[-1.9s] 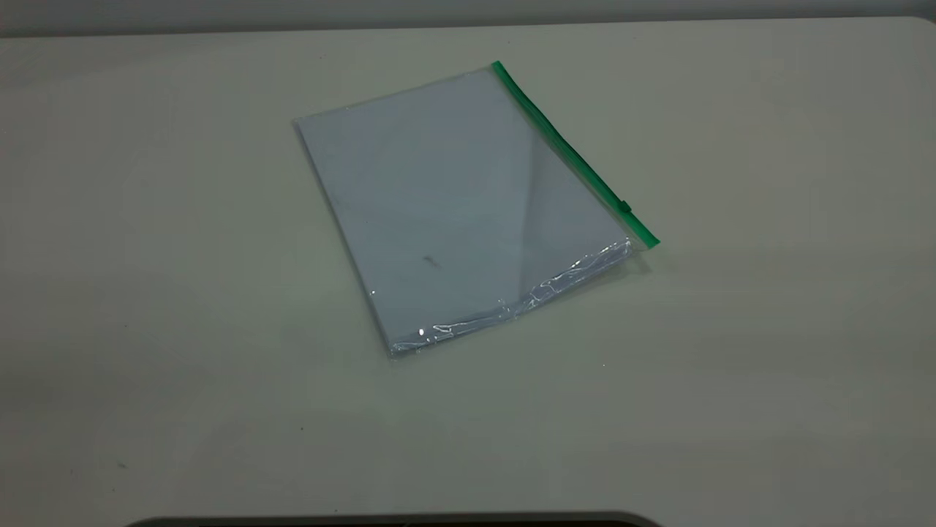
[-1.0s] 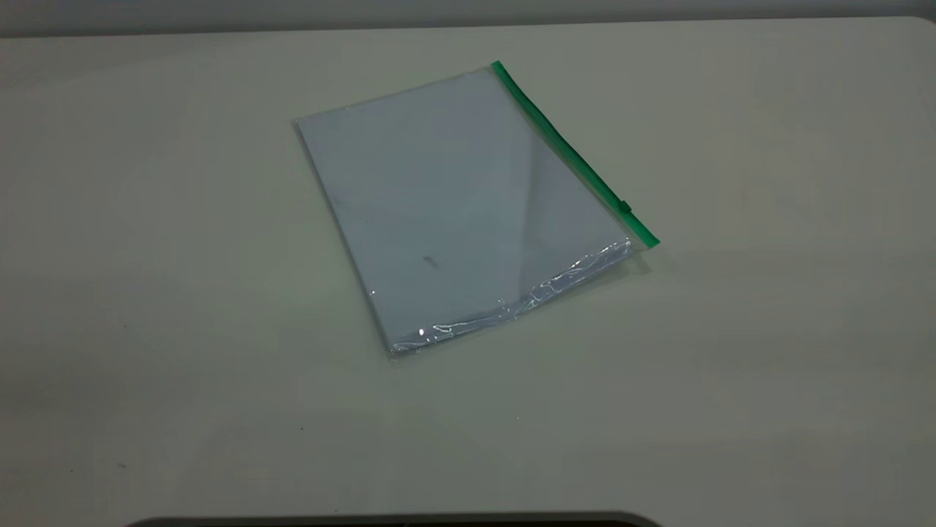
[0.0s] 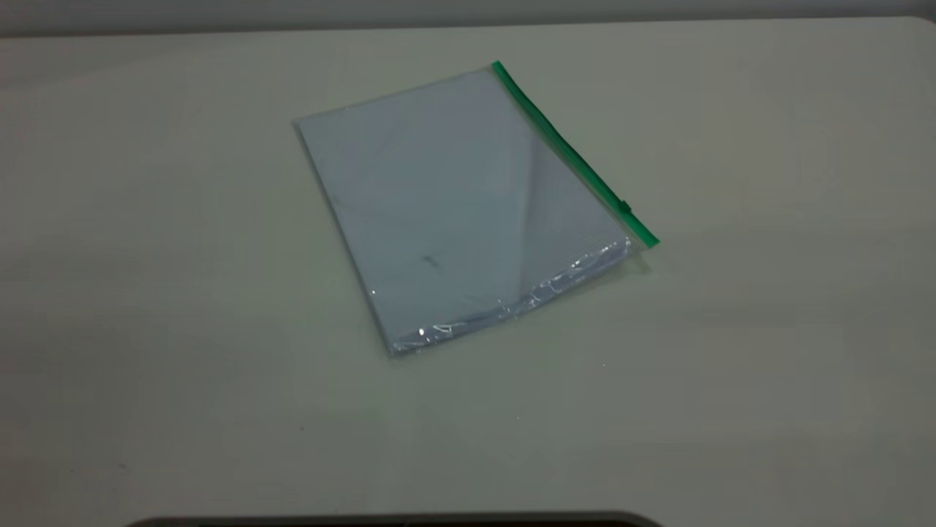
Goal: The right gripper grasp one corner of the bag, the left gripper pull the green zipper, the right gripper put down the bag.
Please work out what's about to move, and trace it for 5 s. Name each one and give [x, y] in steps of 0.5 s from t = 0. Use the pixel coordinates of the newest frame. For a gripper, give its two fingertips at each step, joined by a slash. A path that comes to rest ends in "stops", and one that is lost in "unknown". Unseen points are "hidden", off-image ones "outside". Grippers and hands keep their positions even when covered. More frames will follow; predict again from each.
clear bag with green zipper: [462, 205] [462, 205] [462, 205] [462, 205] [462, 205] [462, 205] [451, 230] [482, 199] [455, 200] [395, 226] [382, 231]
robot's left gripper: outside outside outside outside outside outside outside outside outside outside [454, 28]/[473, 39]
robot's right gripper: outside outside [773, 142]/[826, 167] [653, 203]/[690, 229] [615, 236]/[647, 262] [587, 227]/[612, 251] [568, 223]/[569, 225] [643, 195]/[644, 196] [508, 164]/[509, 165] [489, 121]/[490, 122] [481, 122]/[483, 123]

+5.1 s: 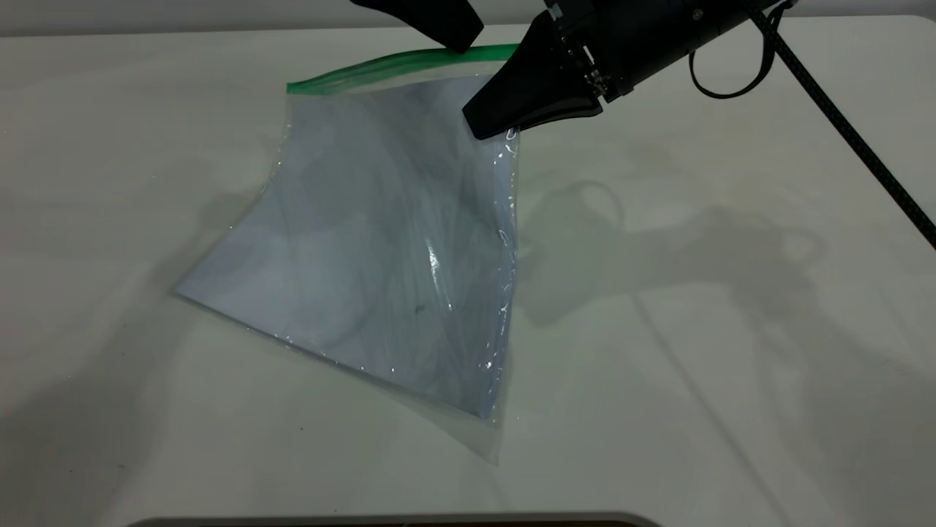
clear bag with green zipper: [382, 231] [382, 231] [387, 224] [402, 220] [444, 222] [486, 224] [487, 217] [491, 224] [486, 220] [497, 218] [490, 231]
robot's left gripper: [458, 30]/[476, 41] [468, 37]/[482, 45] [469, 62]/[477, 67] [481, 41]/[484, 43] [487, 64]/[490, 66] [479, 69]/[482, 72] [424, 83]/[427, 86] [353, 139]/[356, 142] [278, 166]/[281, 169] [239, 180]/[244, 184] [188, 18]/[213, 26]
robot's right gripper: [481, 122]/[483, 123] [481, 121]/[482, 122] [482, 122]/[483, 123] [525, 84]/[526, 85] [556, 82]/[558, 82] [586, 60]/[587, 61] [581, 43]/[583, 44] [581, 40]/[583, 41] [581, 36]/[582, 37] [580, 36]/[582, 37] [566, 95]/[573, 95]

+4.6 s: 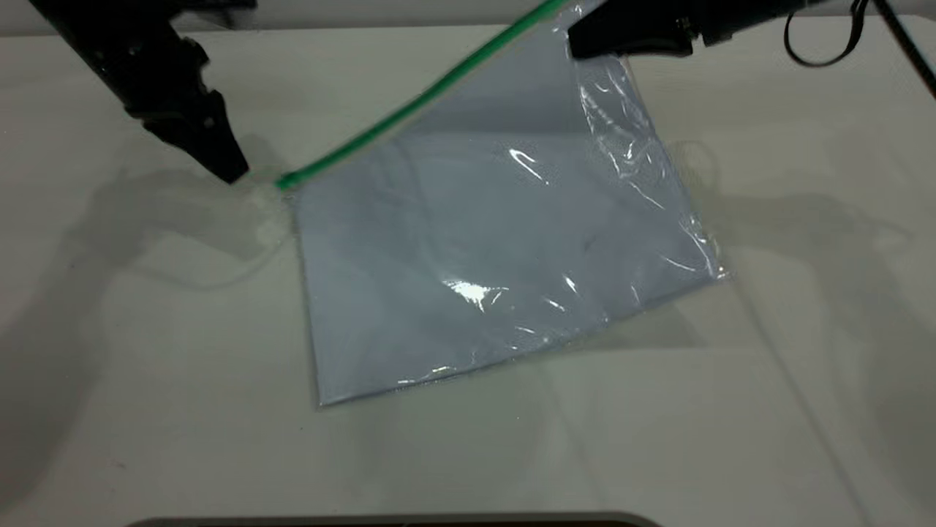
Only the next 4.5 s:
clear bag with green zipper: [499, 218] [487, 234] [476, 250] [469, 259] stops
robot's left gripper: [232, 171]/[239, 176] outside outside outside outside outside outside outside outside outside
robot's right gripper: [581, 44]/[582, 45] [578, 106]/[590, 104] outside outside outside outside outside outside outside outside

